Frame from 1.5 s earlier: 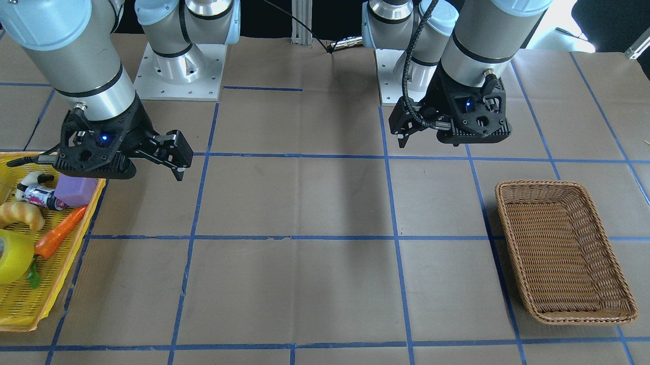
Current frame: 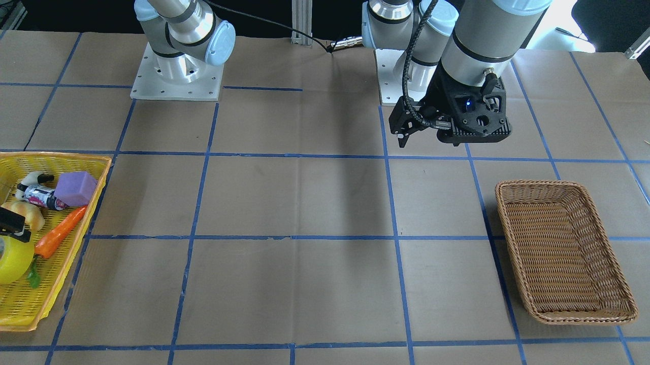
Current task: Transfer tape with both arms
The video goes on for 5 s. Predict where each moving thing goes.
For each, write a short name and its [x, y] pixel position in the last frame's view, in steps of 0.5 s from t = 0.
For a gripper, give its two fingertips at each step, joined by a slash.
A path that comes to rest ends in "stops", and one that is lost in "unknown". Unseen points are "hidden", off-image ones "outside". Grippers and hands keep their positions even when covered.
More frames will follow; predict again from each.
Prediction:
yellow tape roll: [8, 257] [5, 254] [2, 252] [17, 243] [92, 227] [198, 212] [242, 211] [287, 209] [296, 210] stops
robot's left gripper: [452, 143]/[403, 144] [452, 143]/[403, 144] [452, 143]/[403, 144] [452, 143]/[403, 144] [453, 143]/[405, 144] [453, 144]/[405, 145] [461, 148]/[413, 147] [448, 149]/[403, 153] [392, 165]/[350, 170] [340, 191]/[304, 192] [320, 204]/[293, 203]
robot's right gripper: [28, 236]/outside [29, 245]/outside [27, 246]/[2, 252] [1, 234]/outside [61, 214]/[49, 215] [211, 200]/[200, 199] [293, 193]/[284, 192] [285, 203]/[251, 201] [175, 202]/[127, 205] [142, 176]/[89, 178] [168, 160]/[114, 160]

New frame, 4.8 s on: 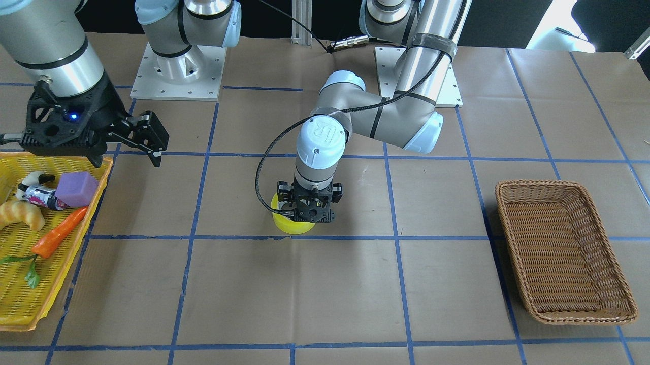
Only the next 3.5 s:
yellow tape roll: [296, 212] [298, 207] [369, 210] [482, 218] [551, 226] [554, 233] [556, 241] [558, 245]
robot's left gripper: [323, 203]/[291, 202] [313, 206]/[304, 206] [396, 213]/[387, 213] [532, 218]/[523, 217] [582, 235]/[573, 233] [588, 227]/[558, 223] [547, 174]/[505, 175] [491, 137]/[443, 137]
robot's right gripper: [157, 164]/[103, 164] [178, 157]/[125, 157] stops

